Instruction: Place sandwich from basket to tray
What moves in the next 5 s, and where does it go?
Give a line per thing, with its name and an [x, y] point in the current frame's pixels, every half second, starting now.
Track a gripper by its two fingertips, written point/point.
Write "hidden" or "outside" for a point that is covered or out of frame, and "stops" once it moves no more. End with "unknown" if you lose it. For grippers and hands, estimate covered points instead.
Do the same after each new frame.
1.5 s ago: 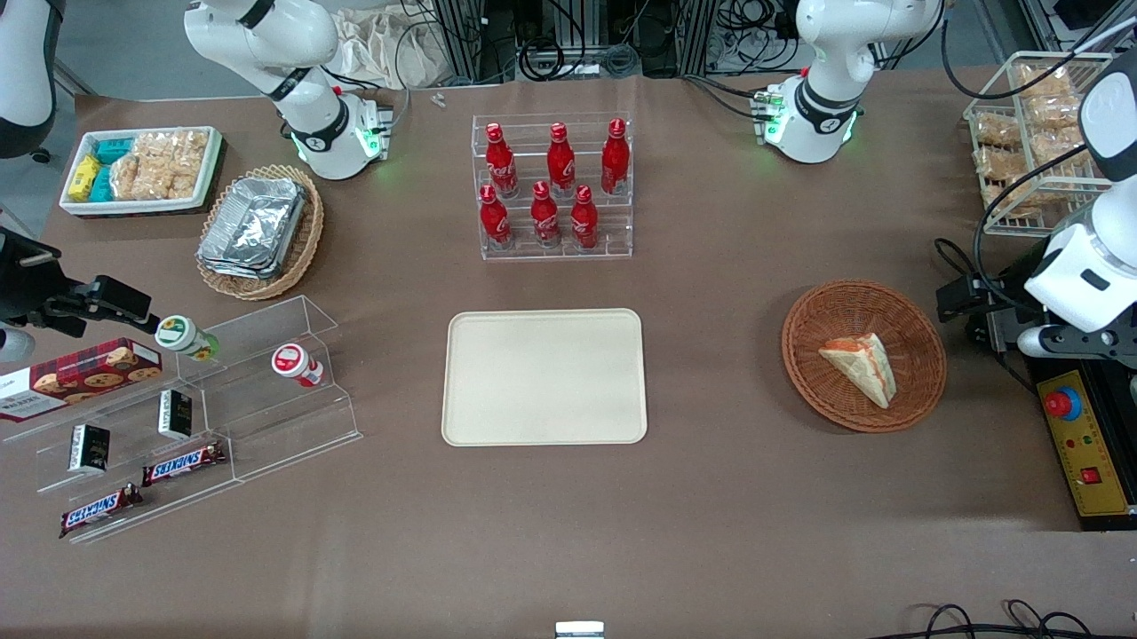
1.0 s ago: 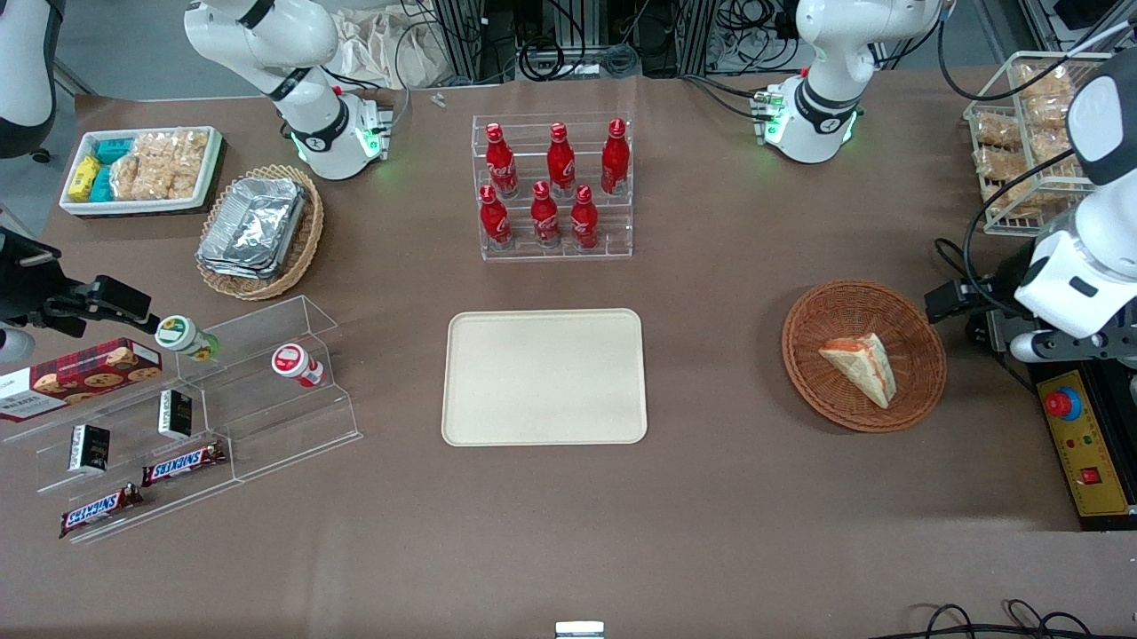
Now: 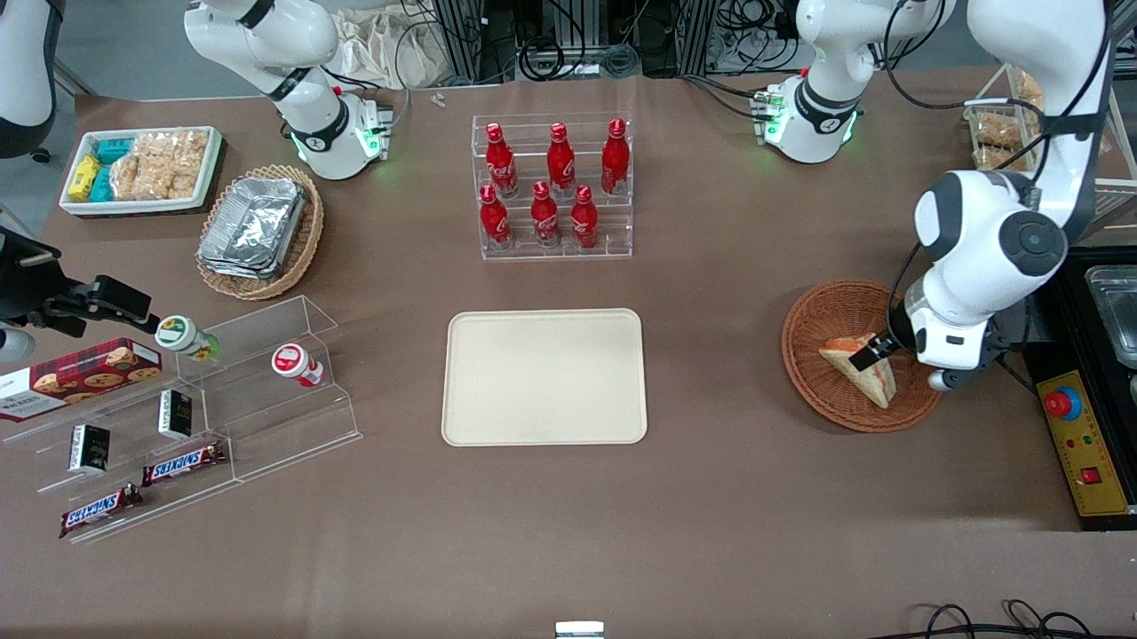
triangular sandwich: [862, 366] [862, 366] [862, 366] [866, 370] [873, 349] [804, 332] [668, 353] [616, 373] [607, 384] stops
gripper: [856, 366]/[892, 337] [849, 361]/[884, 332] [843, 366]/[872, 341] [854, 365]/[865, 354] [875, 343]/[883, 337] [803, 304]/[815, 300] [634, 318]/[645, 317] [600, 354]/[610, 354] [596, 366]/[615, 368] [589, 384]/[641, 383] [719, 402]/[780, 386]

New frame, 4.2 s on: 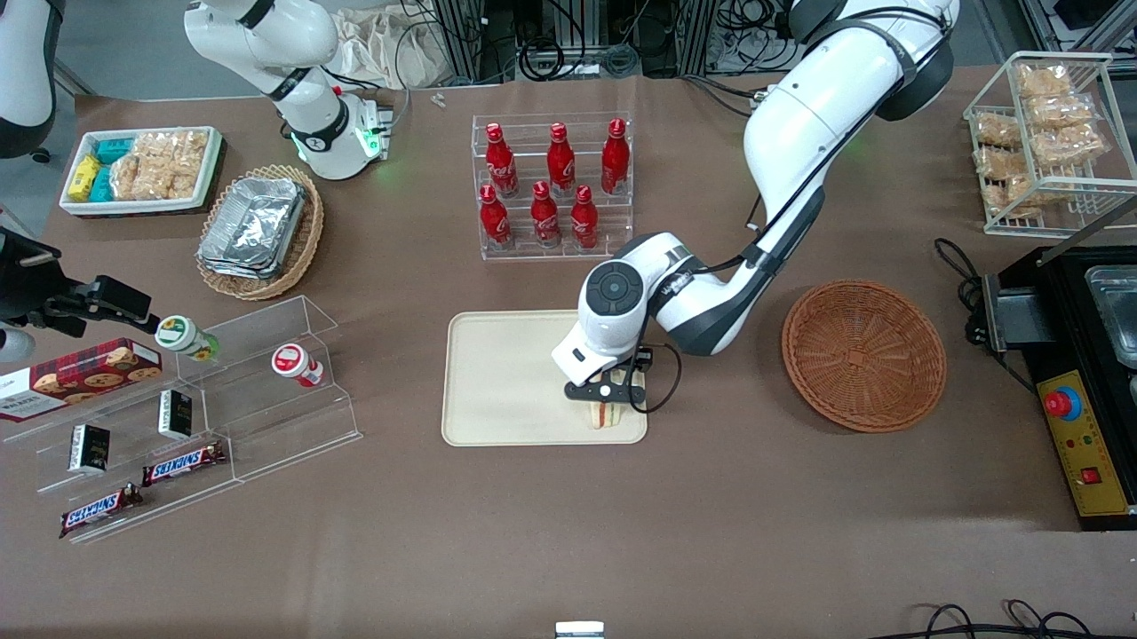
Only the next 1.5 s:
gripper: [588, 372]/[623, 374] [647, 396]/[706, 387] [798, 388]/[861, 376] [959, 343]/[1031, 344]

